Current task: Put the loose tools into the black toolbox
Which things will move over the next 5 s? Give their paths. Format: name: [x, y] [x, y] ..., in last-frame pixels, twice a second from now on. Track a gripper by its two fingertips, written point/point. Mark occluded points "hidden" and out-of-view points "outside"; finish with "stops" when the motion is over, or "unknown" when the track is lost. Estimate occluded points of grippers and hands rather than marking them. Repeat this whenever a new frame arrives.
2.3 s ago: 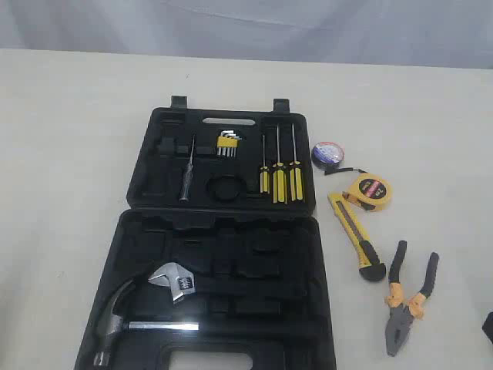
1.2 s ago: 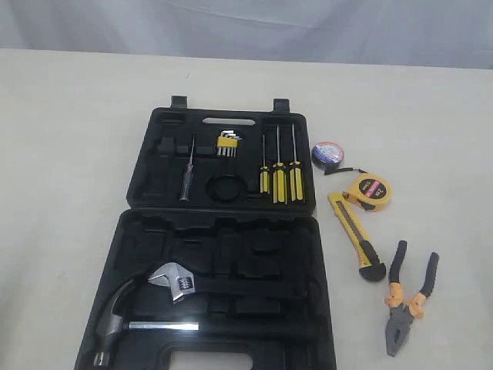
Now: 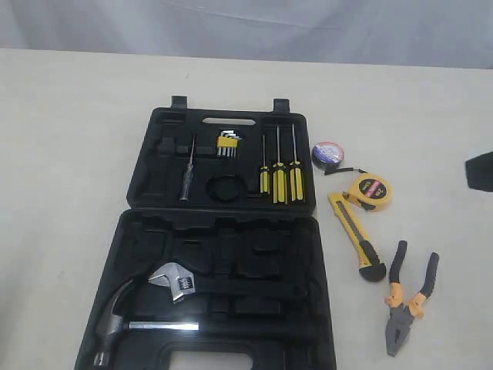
yellow utility knife: [357, 237] [357, 237] [357, 237] [357, 237] [357, 237] [336, 218] [316, 199] [236, 174] [156, 150] [157, 150] [158, 162]
robot's right gripper: [475, 171]/[475, 171] [370, 214]/[370, 214] [334, 225]/[379, 212] [339, 231]/[370, 220] [339, 238]/[368, 227] [351, 239]/[370, 232] [289, 185]/[314, 177] [140, 112]/[164, 112] [144, 140]/[166, 140] [147, 141]/[168, 140] [147, 154]/[168, 153]

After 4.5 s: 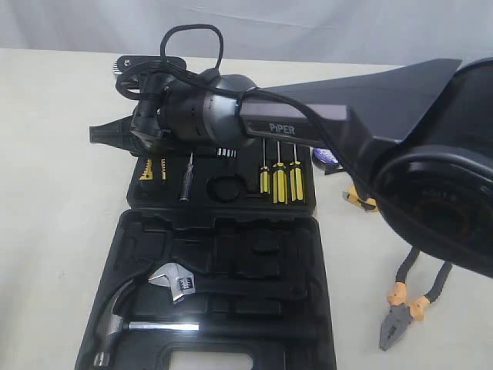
yellow utility knife: [157, 150] [158, 162] stops
robot's right gripper: [147, 141]/[168, 140] [147, 154]/[168, 153] [147, 157]/[168, 155] [135, 158]/[181, 155] [153, 142]/[154, 141] [176, 97]/[176, 97] [408, 113]/[409, 113] [399, 166]/[399, 166] [370, 168]/[380, 170] [355, 157]/[411, 169] [353, 172]/[404, 186]

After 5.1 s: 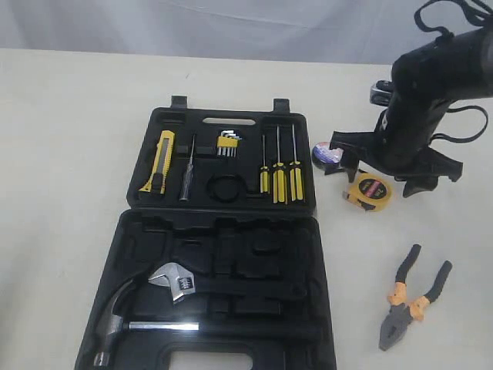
yellow tape measure: [369, 192] [370, 193] [346, 183] [282, 156] [161, 189] [143, 228] [137, 237] [137, 237] [142, 236] [144, 236] [146, 237]
robot's right gripper: [355, 176]/[406, 190] [348, 190]/[397, 203] [356, 199]/[400, 200] [316, 169]/[345, 128] [149, 208]/[147, 151] [159, 254]/[150, 209] [135, 258]/[133, 210] [140, 251]/[137, 204] [138, 256]/[139, 200] [124, 229]/[131, 177] [120, 215]/[120, 215]

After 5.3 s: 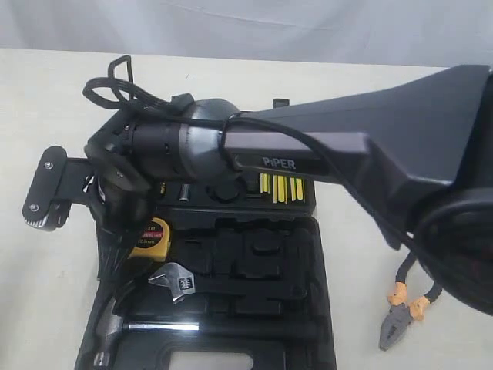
robot's right gripper: [122, 225]/[122, 225] [128, 223]/[128, 223] [131, 231]/[131, 231] [134, 238]/[134, 238] [207, 145]/[207, 145] [371, 141]/[371, 140] [372, 128]/[373, 128] [323, 144]/[358, 134] [314, 156]/[354, 145] [310, 155]/[349, 144] [312, 161]/[342, 153]

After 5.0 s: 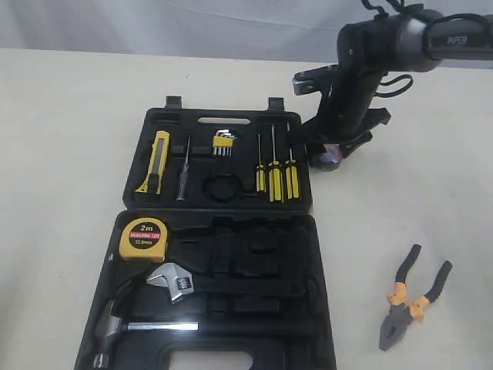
roll of electrical tape: [327, 156] [279, 133] [239, 166] [222, 182] stops
robot's right gripper: [312, 161]/[342, 153] [256, 142]/[288, 129] [207, 189]/[236, 171] [201, 196]/[236, 173] [198, 165]/[227, 147] [223, 177]/[223, 177] [218, 166]/[218, 166] [212, 177]/[212, 177] [288, 140]/[288, 140] [435, 257]/[435, 257] [479, 334]/[479, 334]

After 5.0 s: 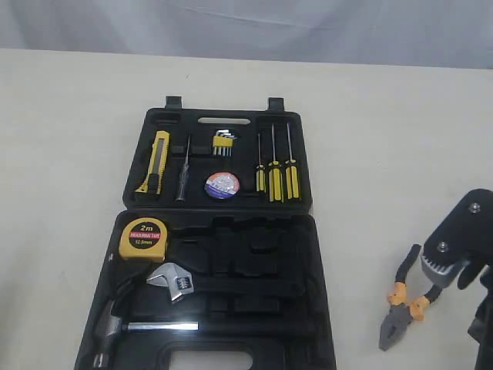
robot's right gripper: [479, 334]/[479, 334] [430, 330]/[430, 330] [412, 299]/[404, 276] [422, 315]/[397, 267] [425, 338]/[389, 293] [413, 340]/[376, 299] [418, 337]/[379, 302] [405, 328]/[383, 305] [367, 276]/[351, 251] [269, 231]/[261, 203] [211, 232]/[207, 206]

